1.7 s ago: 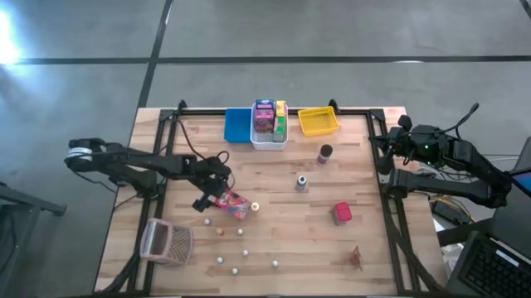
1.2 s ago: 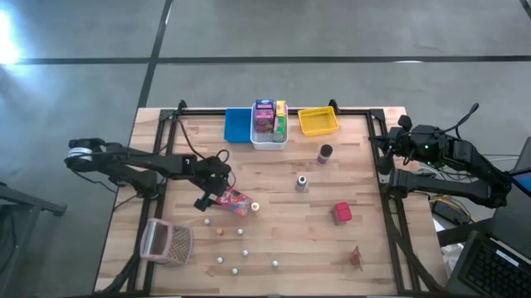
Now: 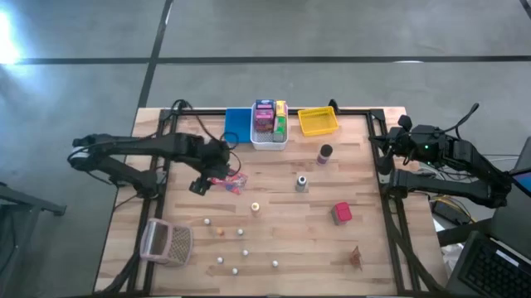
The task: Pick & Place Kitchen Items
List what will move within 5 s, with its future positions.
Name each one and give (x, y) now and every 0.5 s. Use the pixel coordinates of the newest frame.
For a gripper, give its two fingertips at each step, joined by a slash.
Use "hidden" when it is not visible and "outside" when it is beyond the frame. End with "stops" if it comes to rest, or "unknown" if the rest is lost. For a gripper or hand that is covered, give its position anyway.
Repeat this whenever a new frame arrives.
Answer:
pink patterned box: (229, 180) (218, 178) (210, 174) (203, 172) (200, 172) (204, 171) (210, 170) stops
robot's left gripper: (222, 166)/(215, 182) (210, 160)/(201, 174) (208, 156)/(200, 172) (199, 159)/(192, 174) (194, 159)/(189, 175) (200, 160)/(195, 176) (208, 159)/(203, 176) (209, 156)/(203, 176) (208, 155)/(203, 176) (211, 156)/(203, 177) (230, 165)/(221, 188)

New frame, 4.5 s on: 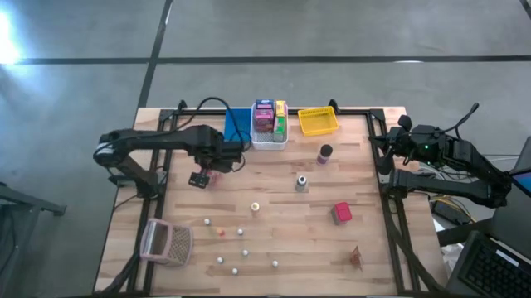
robot's left gripper: (211, 156)/(203, 177) (230, 165)/(221, 188) (242, 158)/(238, 182) (230, 154)/(231, 174) (214, 150)/(222, 162) (195, 150)/(207, 159) (196, 150)/(208, 159) (197, 154)/(210, 161) (203, 160)/(215, 168) stops

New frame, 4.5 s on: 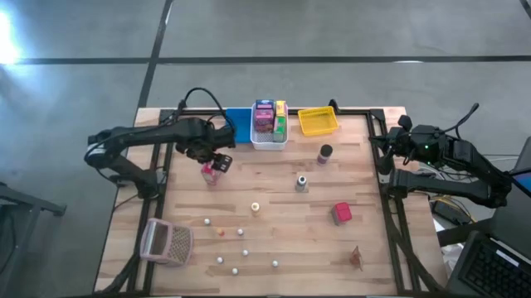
pink patterned box: (212, 171) (211, 171) (210, 171) (210, 171) (209, 170) (208, 170) (211, 166) (232, 147) (244, 136) (257, 126) (262, 123)
robot's left gripper: (203, 159)/(216, 165) (204, 161)/(217, 167) (202, 169)/(215, 175) (206, 165)/(218, 171) (206, 166)/(218, 173) (208, 167)/(216, 172) (209, 166)/(216, 172) (239, 138)/(245, 145) (250, 126)/(254, 135) (257, 118)/(259, 128) (257, 117)/(259, 126)

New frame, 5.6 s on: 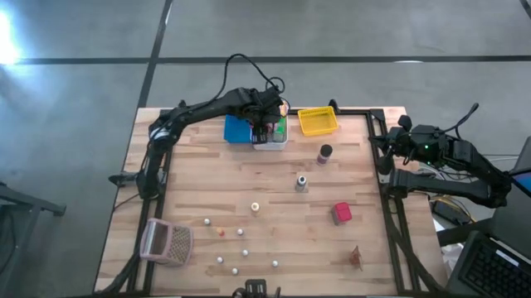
robot's left gripper: (263, 119)/(263, 128) (263, 125)/(263, 134) (263, 125)/(262, 135) (258, 120)/(257, 134) (244, 108)/(248, 123) (232, 127)/(237, 142) (220, 154)/(224, 168) (232, 163)/(234, 178) (230, 165)/(233, 180) (231, 165)/(233, 180) (221, 180)/(221, 195)

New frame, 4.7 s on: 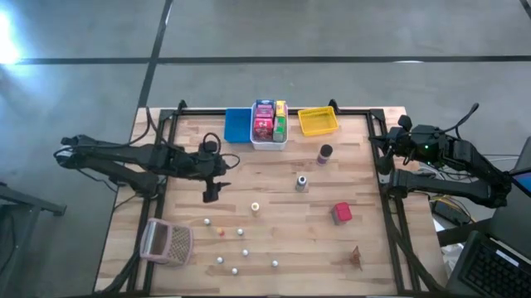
robot's left gripper: (229, 167)/(230, 183) (212, 193)/(213, 208) (205, 209)/(207, 224) (206, 213)/(207, 228) (206, 213)/(207, 228) (206, 215)/(207, 227) (207, 214)/(208, 227) (207, 215)/(208, 226) stops

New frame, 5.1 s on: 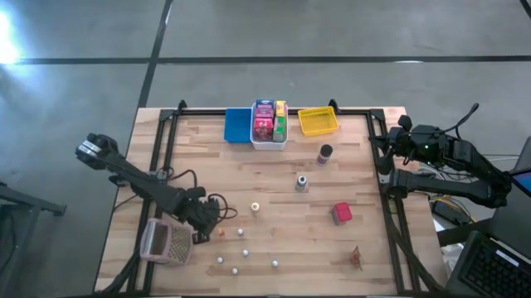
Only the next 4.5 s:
robot's left gripper: (209, 218)/(210, 222) (215, 196)/(216, 200) (229, 142)/(232, 146) (238, 116)/(241, 119) (238, 114)/(240, 116) (241, 115)/(243, 117) (245, 116)/(247, 119) (244, 116)/(246, 119) (244, 115)/(247, 119) (240, 110)/(243, 115)

